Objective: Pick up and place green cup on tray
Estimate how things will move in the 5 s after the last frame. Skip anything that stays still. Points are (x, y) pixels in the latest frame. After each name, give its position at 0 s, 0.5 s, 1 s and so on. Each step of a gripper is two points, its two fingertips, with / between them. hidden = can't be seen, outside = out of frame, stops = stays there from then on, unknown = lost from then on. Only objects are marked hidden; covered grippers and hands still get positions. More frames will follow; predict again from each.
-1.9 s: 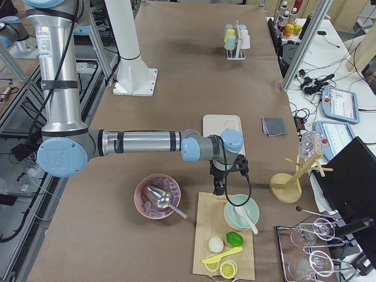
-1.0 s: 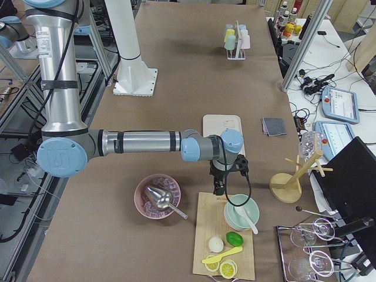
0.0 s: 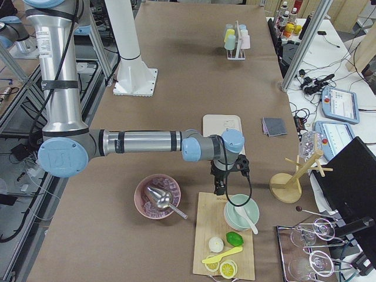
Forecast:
robot's left gripper: outside outside outside outside (219, 11)/(219, 17) (218, 22)/(212, 30) (220, 26)/(209, 33) (220, 32)/(210, 36) (226, 30)/(218, 29) (227, 33)/(220, 30) (225, 40)/(219, 35)
robot's right gripper: (213, 175)/(216, 193) (212, 175)/(215, 192) (218, 157)/(221, 175) (224, 151)/(227, 167) (231, 148)/(234, 164) (231, 152)/(234, 168) (230, 153)/(233, 168) (230, 153)/(232, 165) (229, 154)/(231, 163) (230, 158)/(230, 160) (230, 158)/(230, 159)

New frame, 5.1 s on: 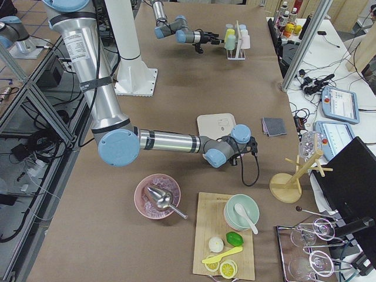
cream rectangular tray: (220, 136) (222, 124) (224, 113) (216, 96) (207, 80) (203, 74) (203, 77) (203, 80) (203, 83) stops
robot's left gripper: (224, 41)/(219, 35) (223, 40)/(218, 34) (222, 42)/(218, 35) (222, 43)/(218, 37) (223, 44)/(219, 38) (227, 43)/(222, 37) (230, 43)/(226, 37) (233, 43)/(228, 37) (234, 43)/(229, 36) stops
robot's right gripper: (230, 158)/(230, 159) (231, 152)/(231, 153) (230, 133)/(230, 133) (222, 103)/(222, 104) (211, 88)/(211, 89) (207, 89)/(207, 89) (208, 92)/(208, 93) (208, 96)/(208, 97) (208, 99)/(208, 99) (209, 99)/(209, 101) (215, 96)/(215, 107)

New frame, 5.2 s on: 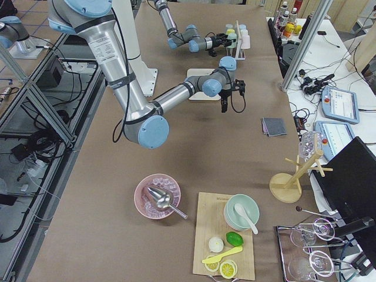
pale green cup: (231, 41) (232, 37) (232, 32) (233, 23) (234, 22) (232, 34) (228, 45) (223, 54) (218, 62) (213, 69) (209, 73)
robot's left gripper: (236, 40)/(232, 35) (236, 38)/(232, 34) (236, 32)/(232, 28) (238, 21)/(234, 17) (240, 16)/(236, 16) (238, 28)/(234, 32) (236, 42)/(230, 50) (230, 56)/(222, 63) (218, 72)/(211, 75) (209, 80)/(201, 82) (207, 82)/(199, 85)
robot's right gripper: (222, 100)/(223, 112) (230, 118)/(234, 131) (223, 153)/(227, 170) (205, 181)/(205, 201) (202, 184)/(201, 205) (202, 185)/(201, 206) (201, 186)/(200, 207) (201, 188)/(200, 209) (200, 189)/(198, 210) stops

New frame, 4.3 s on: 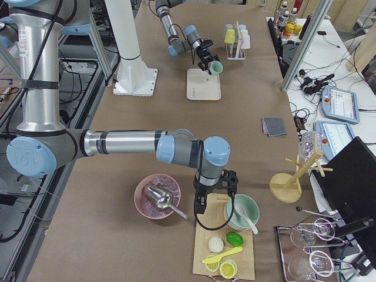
pale green cup: (215, 67) (211, 71) (207, 75) (203, 79) (203, 79) stops
robot's left gripper: (212, 76)/(204, 80) (208, 82)/(200, 84) (207, 82)/(199, 85) (207, 83)/(199, 86) (208, 81)/(198, 85) (208, 80)/(197, 84) (208, 75)/(196, 79) (207, 68)/(195, 71) (214, 61)/(201, 65) (236, 50)/(224, 57) (259, 30)/(250, 40)

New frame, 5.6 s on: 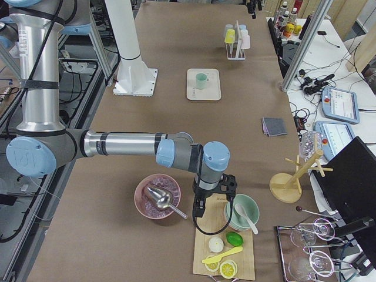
robot's left gripper: (261, 11)/(255, 19) outside/(248, 6) outside outside outside outside outside stops

